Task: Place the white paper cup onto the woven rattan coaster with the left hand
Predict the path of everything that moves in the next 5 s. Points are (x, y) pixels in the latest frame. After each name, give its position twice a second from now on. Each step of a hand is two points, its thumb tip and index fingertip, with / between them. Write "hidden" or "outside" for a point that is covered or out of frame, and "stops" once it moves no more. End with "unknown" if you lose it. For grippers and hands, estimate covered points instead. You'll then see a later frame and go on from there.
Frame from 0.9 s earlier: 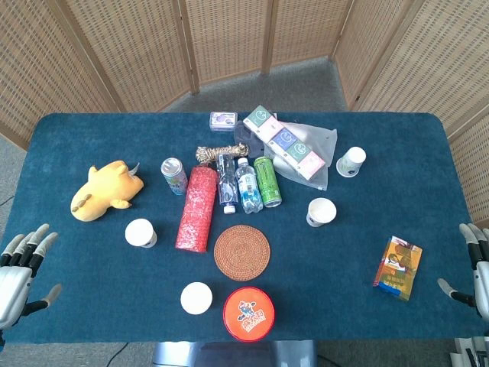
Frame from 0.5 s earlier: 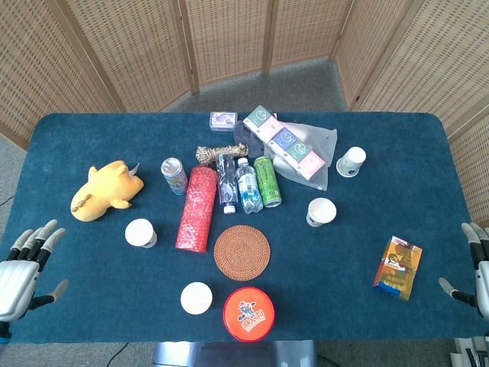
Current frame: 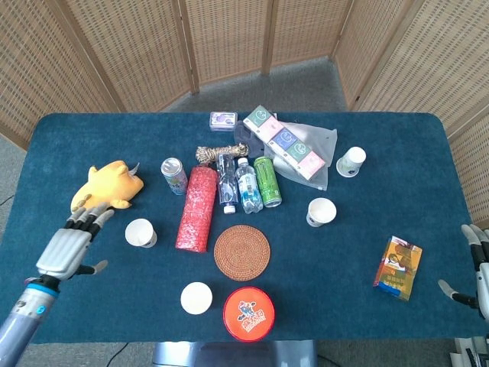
white paper cup: (141, 233) (141, 233) (141, 233) (144, 233) (177, 231) (211, 234) (238, 244) (245, 249) stops
left robot hand: (105, 262)/(112, 212) (131, 256)/(141, 208) (146, 251)/(157, 205) (151, 245)/(160, 206) (182, 243)/(193, 203) (215, 246)/(229, 207) (242, 255)/(259, 220) (249, 261)/(266, 227) (246, 263)/(266, 226) (234, 256)/(257, 212) (220, 242)/(244, 198)
right robot hand: (440, 281)/(463, 226) (439, 282)/(462, 226) (441, 281)/(466, 226) (442, 281)/(468, 226) (442, 281)/(468, 226) (443, 280)/(469, 225) (444, 280)/(472, 224) (445, 280)/(474, 224) (445, 279)/(474, 224) (444, 280)/(472, 225) (442, 281)/(469, 226)

